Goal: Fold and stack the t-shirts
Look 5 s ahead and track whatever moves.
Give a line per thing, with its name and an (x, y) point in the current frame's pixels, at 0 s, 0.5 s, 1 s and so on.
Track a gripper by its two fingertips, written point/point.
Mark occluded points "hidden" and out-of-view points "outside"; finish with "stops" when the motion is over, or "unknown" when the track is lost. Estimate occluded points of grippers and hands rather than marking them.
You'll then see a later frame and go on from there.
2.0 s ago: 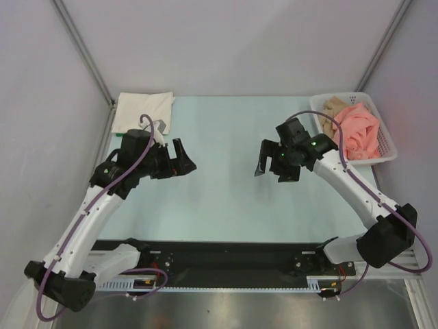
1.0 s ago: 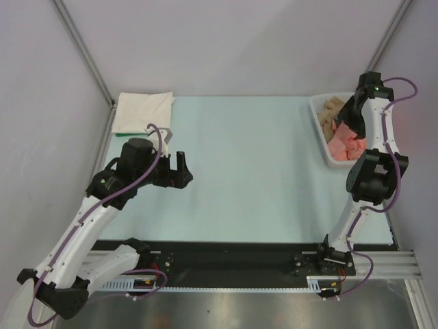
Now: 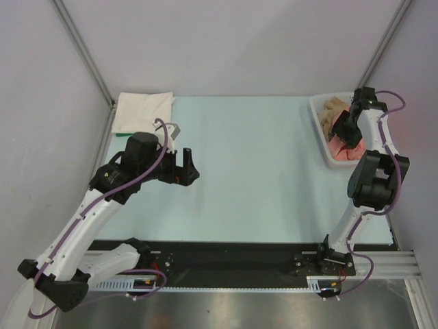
pink t-shirt: (354, 136) (353, 123) (297, 114) (226, 197) (226, 220) (230, 211) (237, 196) (178, 178) (125, 155) (186, 177) (220, 192)
robot's left gripper: (176, 169)/(198, 174) (177, 170)/(199, 174) (160, 161)/(184, 162) (158, 170)/(179, 170) (209, 225)/(228, 236) (224, 243)/(229, 246) (217, 202)/(217, 202) (108, 107)/(108, 107) (16, 57)/(16, 57) (241, 96)/(241, 96) (233, 109)/(253, 122)
robot's right gripper: (332, 141)/(343, 148) (358, 60)/(358, 60) outside (267, 116)/(267, 116) (288, 170)/(288, 170) (295, 167)/(295, 167) (298, 153)/(298, 153) (254, 157)/(254, 157) (220, 197)/(220, 197) (291, 175)/(292, 176) (300, 199)/(318, 207)

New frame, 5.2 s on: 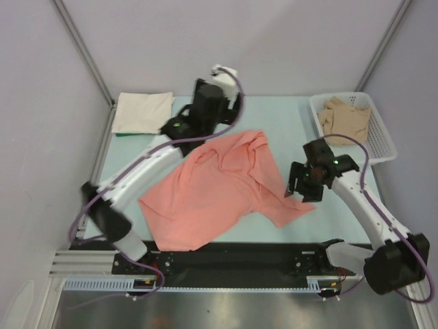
pink t-shirt: (220, 192) (220, 192) (220, 192) (214, 172) stops
robot's left gripper: (208, 99)/(233, 108) (149, 181)/(172, 177) (166, 181)/(176, 179) (173, 137)/(179, 137) (142, 158)/(165, 154) (125, 192)/(143, 182) (127, 207)/(136, 196) stops
robot's right gripper: (286, 195)/(302, 200) (259, 182)/(278, 182) (270, 184)/(288, 183) (280, 178)/(296, 181) (257, 193)/(274, 191) (284, 177)/(302, 182) (277, 174)/(298, 178) (281, 193)/(294, 197) (281, 190)/(294, 195) (280, 190)/(294, 196) (279, 194)/(292, 201)

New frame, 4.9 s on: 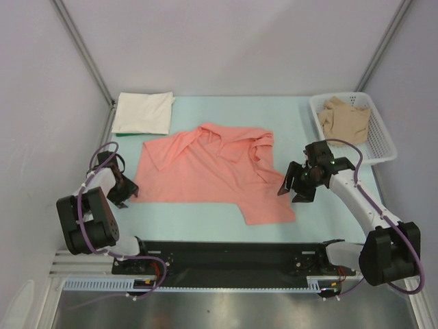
pink t-shirt: (214, 172) (214, 173) (214, 173) (214, 173) (214, 167) (220, 139) (226, 147) (232, 184) (233, 191) stops
robot's left gripper: (126, 206)/(135, 197) (131, 200)/(131, 200) (130, 195)/(130, 195) (132, 197)/(132, 197) (130, 188)/(130, 188) (112, 112)/(112, 112) (48, 81)/(48, 81) (110, 93)/(110, 93) (151, 141)/(151, 141) (151, 131)/(151, 131) (149, 151)/(149, 151)
robot's right gripper: (279, 193)/(292, 200) (285, 202)/(299, 210) (290, 216)/(296, 221) (290, 217)/(294, 219) (293, 203)/(293, 203) (327, 124)/(327, 124) outside (362, 82)/(362, 82) (310, 125)/(310, 125) (307, 131)/(307, 131) (311, 160)/(311, 160)

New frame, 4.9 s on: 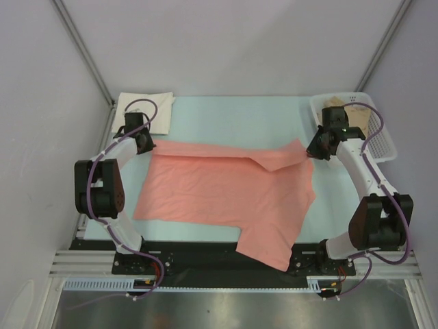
robot's left gripper: (149, 148)/(149, 148) (150, 159)/(150, 159) (150, 163)/(150, 163) (149, 164)/(149, 164) (139, 157)/(150, 153) (157, 151)/(162, 149) (158, 155)/(160, 154) (157, 160)/(160, 159) (150, 156)/(158, 152) (158, 164)/(164, 162) (185, 177)/(191, 175)
robot's right gripper: (310, 155)/(310, 155) (310, 175)/(310, 175) (312, 177)/(312, 177) (308, 183)/(308, 183) (299, 171)/(315, 180) (298, 150)/(311, 155) (297, 155)/(305, 158) (306, 157)/(306, 157) (298, 153)/(315, 156) (295, 183)/(305, 186) (264, 196)/(280, 202)

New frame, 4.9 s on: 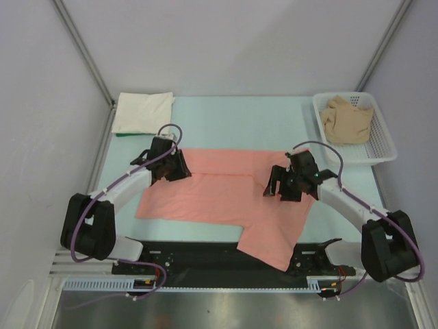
robot's left gripper: (185, 176)/(190, 174) (182, 177)/(188, 175) (181, 177)/(188, 176) (182, 176)/(188, 175) (182, 177)/(189, 175) (182, 177)/(189, 175) (181, 177)/(189, 175) (181, 178)/(189, 176) (185, 169)/(193, 168) (202, 174)/(210, 174) (201, 176)/(210, 175)
robot's right gripper: (265, 194)/(281, 198) (258, 190)/(270, 198) (261, 177)/(271, 184) (260, 159)/(269, 168) (266, 164)/(276, 171) (265, 167)/(273, 172) (263, 173)/(263, 173) (263, 179)/(276, 192) (294, 173)/(299, 176) (287, 164)/(296, 168) (286, 173)/(292, 175)

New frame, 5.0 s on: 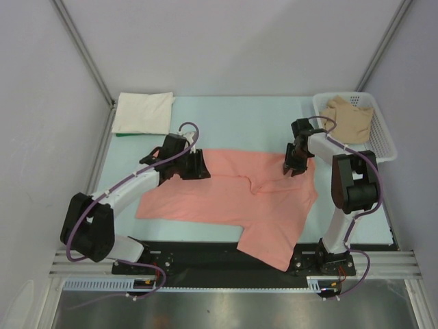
robot's left gripper: (201, 176)/(210, 176) (201, 177)/(209, 176) (199, 180)/(207, 180) (178, 162)/(189, 160) (161, 156)/(172, 151) (153, 156)/(163, 150) (156, 156)/(163, 151) (163, 152)/(167, 150) (159, 149)/(170, 142) (162, 141)/(172, 137) (172, 161)/(181, 157)
robot's right gripper: (286, 173)/(292, 175) (292, 177)/(292, 177) (293, 198)/(306, 203) (300, 156)/(307, 160) (301, 153)/(305, 154) (309, 150)/(309, 150) (289, 146)/(306, 149) (280, 173)/(281, 173) (284, 162)/(297, 167) (287, 158)/(303, 162) (282, 157)/(298, 160)

